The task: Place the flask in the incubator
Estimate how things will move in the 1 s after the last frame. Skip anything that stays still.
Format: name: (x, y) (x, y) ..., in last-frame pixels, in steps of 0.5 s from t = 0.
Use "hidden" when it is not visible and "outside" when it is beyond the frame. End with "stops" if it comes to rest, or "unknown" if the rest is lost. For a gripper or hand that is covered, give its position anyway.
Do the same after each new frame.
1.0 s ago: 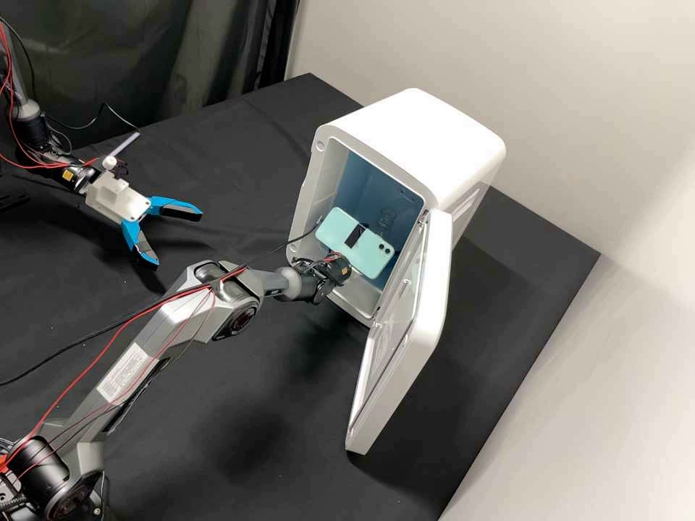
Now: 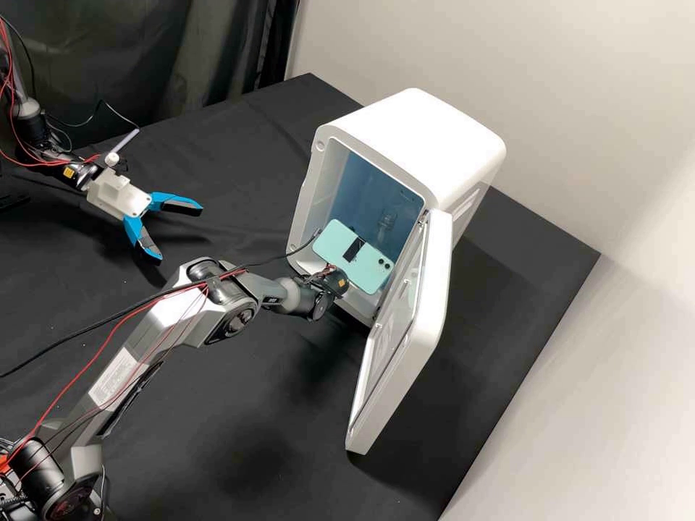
robot's right gripper: (380, 270) (378, 272) (362, 264)

